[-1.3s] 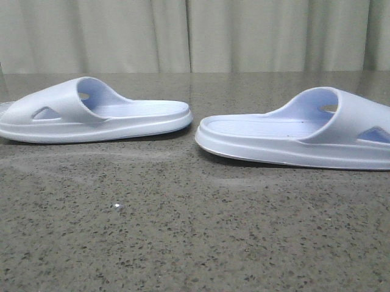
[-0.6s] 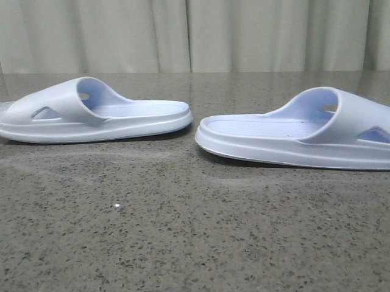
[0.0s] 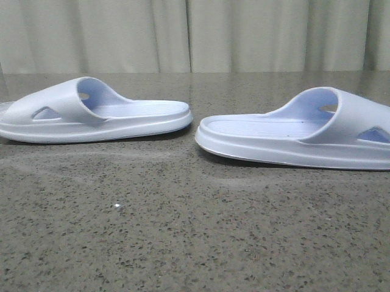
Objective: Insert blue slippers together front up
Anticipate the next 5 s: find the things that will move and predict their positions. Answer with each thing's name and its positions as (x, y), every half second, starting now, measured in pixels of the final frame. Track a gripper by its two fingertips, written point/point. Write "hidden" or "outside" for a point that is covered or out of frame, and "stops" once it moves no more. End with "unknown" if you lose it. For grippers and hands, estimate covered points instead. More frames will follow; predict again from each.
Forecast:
left gripper: outside outside outside outside outside outside outside outside outside (18, 66)/(0, 131) (24, 73)/(0, 135)

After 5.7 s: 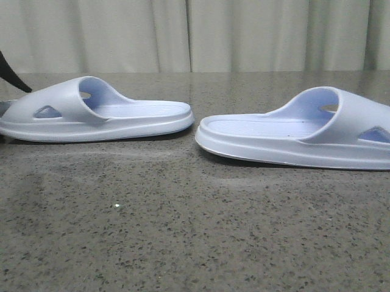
light blue slipper: (93, 114) (96, 111) (94, 103) (110, 39) (112, 33) (109, 45) (107, 57) stops
left gripper: (31, 91)/(4, 139) (10, 113)/(5, 135) (8, 89)/(1, 110) outside outside outside outside outside outside outside outside

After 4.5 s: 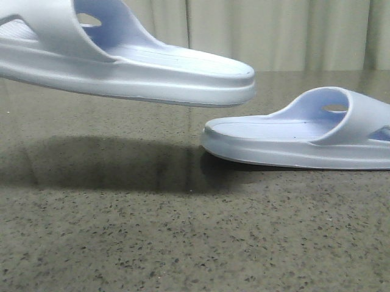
light blue slipper: (108, 58) (108, 57) (108, 56) (109, 51) (110, 45) (114, 25) (118, 16) (124, 13) (113, 37) (94, 70) (96, 64)
light blue slipper: (310, 134) (310, 132) (311, 127) (308, 64) (305, 5) hidden hidden hidden hidden (204, 18) (210, 17)

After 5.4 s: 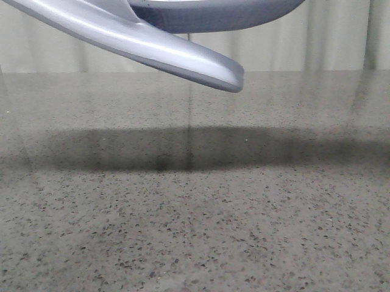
light blue slipper: (122, 35) (135, 31) (147, 27) (163, 19) (183, 7) (149, 18) (128, 85) (145, 114) (147, 116) (145, 123) (144, 129)
light blue slipper: (210, 10) (217, 7) (224, 4) hidden hidden (222, 0) (238, 54) (241, 74) (244, 77) (242, 84) (241, 90)
left gripper: outside outside outside outside outside outside (41, 45)/(29, 68) (60, 98)/(50, 119) (62, 99)/(51, 120) (58, 89)/(40, 120) (54, 80)/(28, 120)

